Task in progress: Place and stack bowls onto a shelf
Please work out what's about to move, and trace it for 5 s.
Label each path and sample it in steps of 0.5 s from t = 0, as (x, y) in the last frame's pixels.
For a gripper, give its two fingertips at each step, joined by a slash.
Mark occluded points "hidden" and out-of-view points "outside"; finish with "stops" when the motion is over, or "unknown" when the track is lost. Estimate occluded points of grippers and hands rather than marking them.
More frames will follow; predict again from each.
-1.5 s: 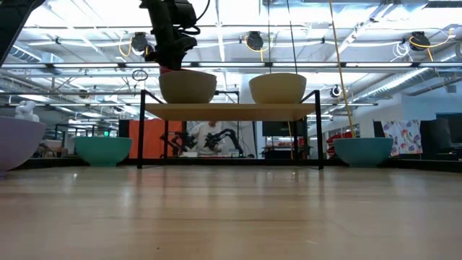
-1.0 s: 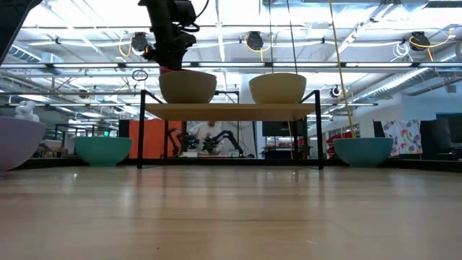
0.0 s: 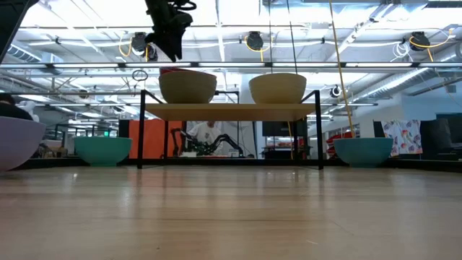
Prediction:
robot's left gripper: (175, 60)/(181, 58) (179, 61)/(184, 60) (180, 75)/(185, 74) (183, 67)/(188, 67) (182, 30)/(185, 27) outside outside outside stops
robot's right gripper: outside outside outside outside outside outside/(359, 5) (454, 29)/(432, 43) outside outside outside outside

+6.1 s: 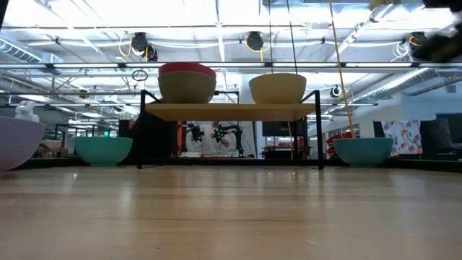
pale green bowl: hidden (365, 3) (330, 16) (283, 35) (283, 48) (283, 60) (282, 70) (279, 80) stops
robot's left gripper: outside outside outside (182, 5)/(187, 0) stops
robot's right gripper: outside (364, 10)/(364, 10) (300, 30)/(300, 30) (280, 50)/(280, 50) (277, 76)/(277, 76) (276, 78)/(276, 78) (275, 78)/(275, 78) (274, 77)/(274, 77) (264, 68)/(264, 68) (261, 84)/(261, 84) (270, 63)/(270, 63)

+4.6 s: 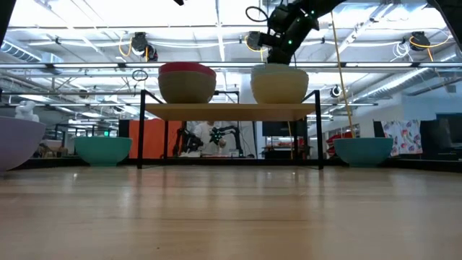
blue bowl: (363, 152) (363, 152) (363, 152) (363, 152) (363, 152) (363, 152) (363, 151) (363, 151) (364, 150) (366, 118) (347, 60)
robot's right gripper: (261, 87)/(261, 87) (277, 52)/(277, 52) (330, 41)/(330, 41) (338, 65)/(340, 65) (350, 94)/(354, 95) (361, 120)/(363, 121) (363, 134)/(365, 135) (361, 146)/(362, 146) (361, 157)/(361, 157) (362, 123)/(362, 123) (342, 53)/(342, 53)

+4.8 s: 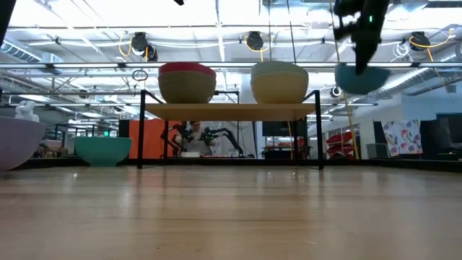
blue bowl: (362, 79) (326, 32) (309, 45) (293, 57) (283, 65) stops
robot's left gripper: (182, 6)/(186, 1) (182, 6)/(186, 1) (182, 6)/(186, 1) (182, 6)/(186, 1) (182, 6)/(186, 1) (182, 6)/(186, 1) (182, 6)/(186, 1) (183, 1)/outside (136, 7)/(139, 0) (55, 10)/(57, 1) (5, 41)/(9, 34)
robot's right gripper: (355, 80)/(355, 80) (321, 31)/(321, 31) (295, 39)/(295, 39) (290, 63)/(290, 63) (289, 68)/(289, 68) (289, 67)/(288, 68) (291, 55)/(288, 58) (303, 23)/(300, 25) outside outside outside

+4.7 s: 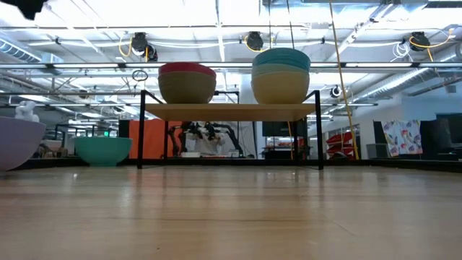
lavender bowl: (7, 144) (7, 144) (7, 144) (7, 144) (8, 144) (9, 144) (9, 144) (19, 142) (72, 84) (125, 26) (163, 17)
robot's left gripper: (27, 22)/(29, 13) (11, 58)/(15, 50) (2, 102)/(6, 97) (3, 122)/(8, 117) (16, 127)/(20, 121) (2, 123)/(6, 116) (3, 145)/(5, 143) outside (50, 38)/(50, 38) (121, 17)/(121, 17) (154, 7)/(153, 7)

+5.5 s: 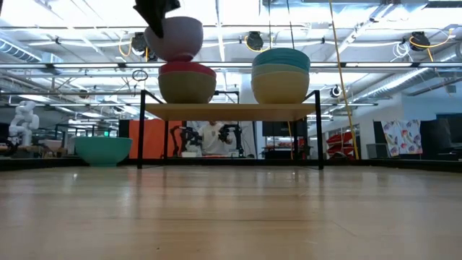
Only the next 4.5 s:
lavender bowl: (174, 39) (179, 51) (186, 62) (188, 64) (186, 64) stops
robot's left gripper: (161, 38)/(161, 38) (165, 51)/(165, 51) (172, 62)/(171, 61) (181, 63)/(179, 62) (177, 63)/(177, 63) (180, 63)/(178, 62) (180, 62)/(178, 62) (177, 61)/(174, 61) stops

